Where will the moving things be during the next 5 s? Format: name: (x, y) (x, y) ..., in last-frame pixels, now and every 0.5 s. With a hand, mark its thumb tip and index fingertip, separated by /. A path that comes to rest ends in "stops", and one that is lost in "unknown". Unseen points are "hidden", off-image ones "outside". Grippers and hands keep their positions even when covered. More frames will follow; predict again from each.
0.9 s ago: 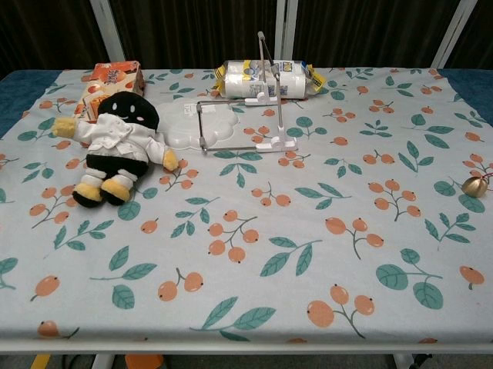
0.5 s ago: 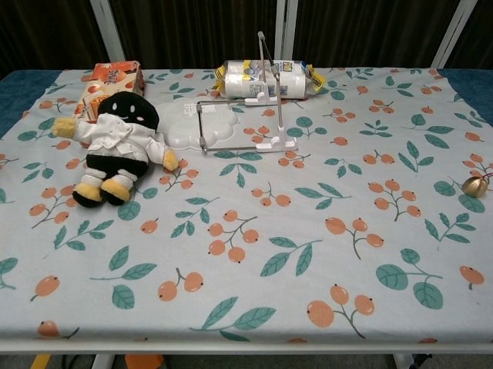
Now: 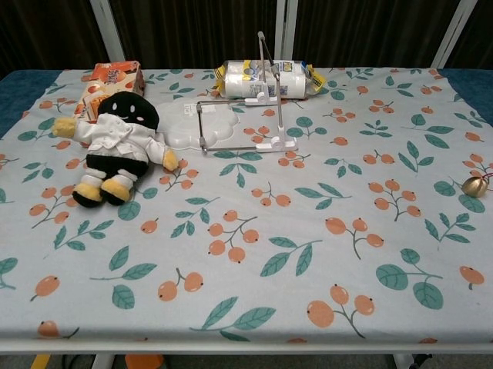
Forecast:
five-fingered robot hand: outside (491, 172)/(438, 110) (488, 182)/(434, 119) (481, 185)/(443, 145) (479, 183)/(457, 160) (482, 178)/(466, 163) (479, 178)/(468, 166) (479, 178)/(470, 169) (480, 178)/(473, 172) (482, 178)/(477, 173) (484, 174)/(480, 170)

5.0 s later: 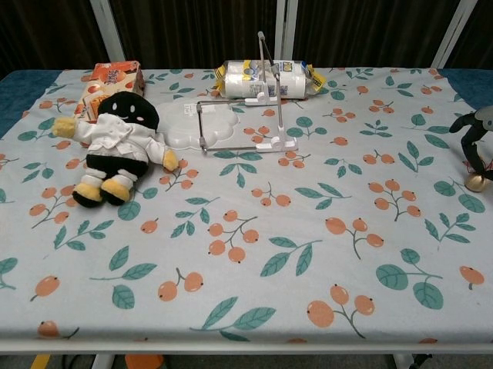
small brass bell with red string: (476, 181) (468, 141) (486, 83) (486, 97) (483, 110) (474, 128) (478, 121) (476, 113) (460, 133) (465, 150) (466, 170)
five-fingered robot hand: (485, 174)/(481, 170) (479, 134)/(475, 129) (491, 74)/(491, 70) (491, 88)/(491, 84) (491, 102)/(491, 98) (487, 120)/(483, 117) (491, 114)/(487, 110) (489, 106)/(485, 103) (471, 126)/(467, 121) (476, 143)/(471, 139) (475, 163)/(471, 160)

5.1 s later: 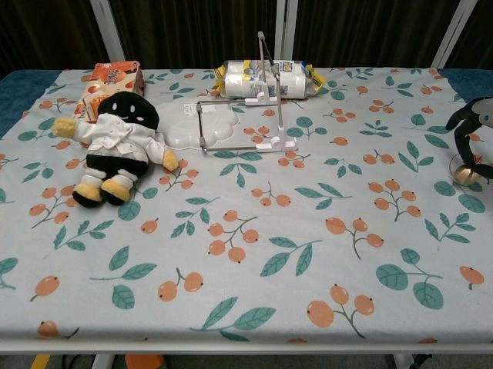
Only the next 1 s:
five-fingered robot hand: (475, 168)/(471, 164) (469, 177)/(465, 173) (471, 184)/(437, 150)

